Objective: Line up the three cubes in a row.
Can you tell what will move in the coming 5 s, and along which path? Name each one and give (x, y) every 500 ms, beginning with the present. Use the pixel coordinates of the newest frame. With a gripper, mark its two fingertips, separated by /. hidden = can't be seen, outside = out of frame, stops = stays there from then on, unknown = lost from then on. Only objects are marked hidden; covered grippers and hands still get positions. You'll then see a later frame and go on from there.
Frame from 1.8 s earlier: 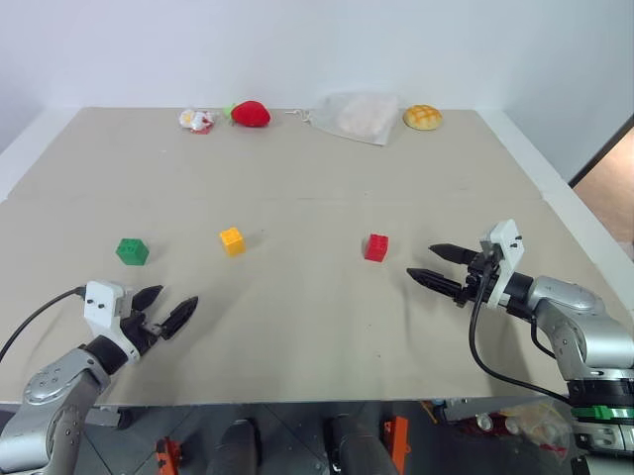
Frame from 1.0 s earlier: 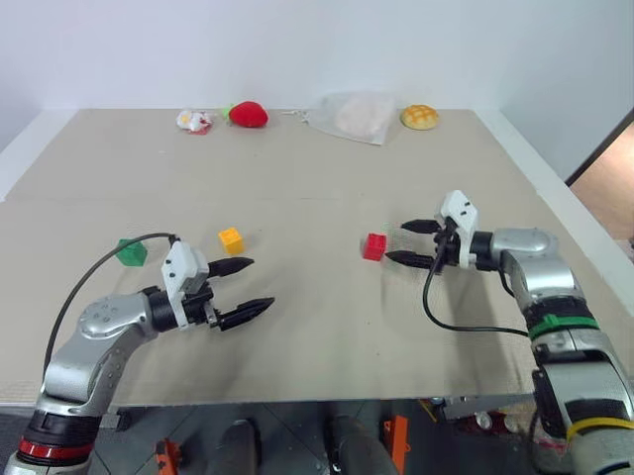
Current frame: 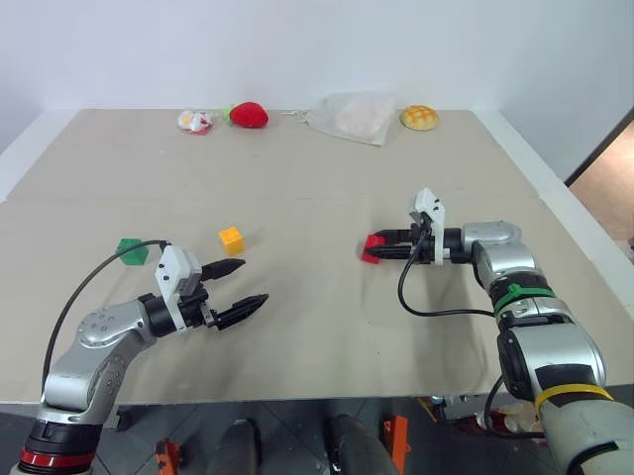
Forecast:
red cube: (373, 248) (357, 277) (370, 286) (372, 291) stops
green cube: (132, 251) (132, 251) (132, 251) (132, 251) (132, 251) (132, 251) (132, 251) (145, 235) (179, 193) (213, 151) (313, 265)
left gripper: (246, 261)/(268, 295) (244, 266)/(263, 300) (241, 268)/(259, 301) (240, 269)/(259, 302) (223, 270)/(244, 299) (174, 266)/(202, 286) (118, 261)/(155, 270) (124, 233)/(160, 242) (167, 184)/(195, 198) (211, 136)/(229, 154) (315, 251)/(322, 275)
right gripper: (373, 235)/(365, 250) (352, 260)/(350, 283) (364, 270)/(363, 292) (366, 275)/(365, 297) (375, 265)/(378, 302) (352, 257)/(355, 301) (320, 250)/(321, 297) (311, 243)/(310, 291) (324, 236)/(320, 283) (337, 230)/(330, 274) (425, 250)/(410, 292)

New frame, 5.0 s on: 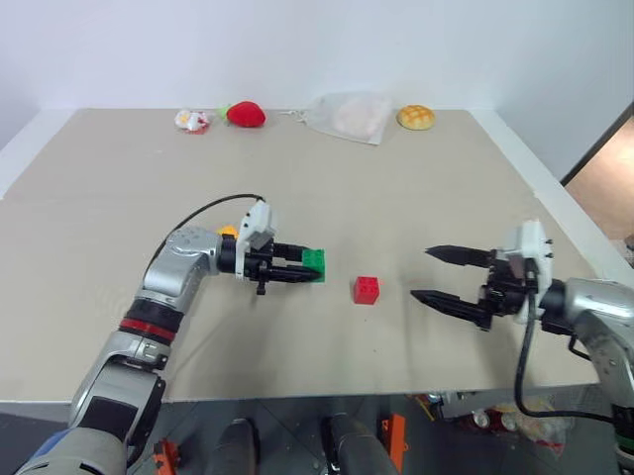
green cube: (313, 265) (301, 277) (308, 281) stops
yellow cube: (230, 240) (230, 240) (230, 240) (230, 240) (230, 240) (230, 240) (230, 240) (230, 240) (230, 240) (229, 242) (234, 262)
left gripper: (315, 251)/(322, 275) (303, 265)/(309, 286) (311, 269)/(316, 290) (310, 272)/(315, 292) (308, 262)/(312, 298) (255, 220)/(270, 259) (197, 232)/(221, 259) (196, 238)/(219, 262) (218, 228)/(239, 253) (226, 228)/(241, 246) (236, 249)/(244, 265)
right gripper: (425, 250)/(410, 292) (426, 247)/(410, 288) (418, 242)/(404, 284) (416, 247)/(402, 288) (416, 244)/(402, 285) (407, 238)/(393, 278) (374, 231)/(363, 274) (351, 227)/(342, 274) stops

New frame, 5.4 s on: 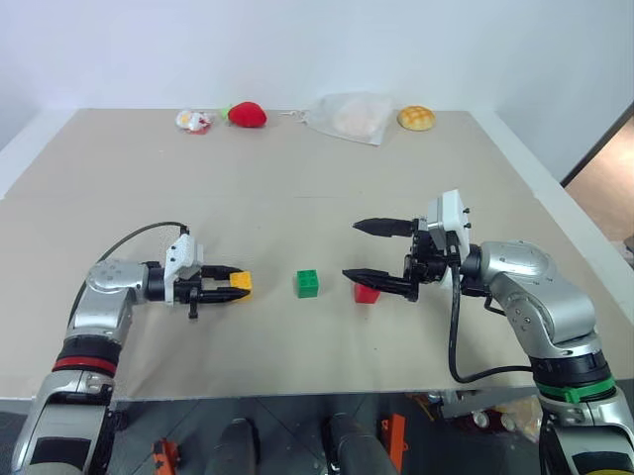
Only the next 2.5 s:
yellow cube: (241, 286) (256, 275) (253, 283) stops
left gripper: (245, 272)/(251, 292) (259, 260)/(266, 280) (260, 269)/(265, 292) (246, 272)/(249, 302) (199, 282)/(207, 316) (171, 293)/(188, 324)
right gripper: (353, 225)/(342, 271) (356, 224)/(345, 269) (359, 224)/(348, 270) (363, 223)/(351, 269) (384, 231)/(370, 275) (416, 255)/(400, 293)

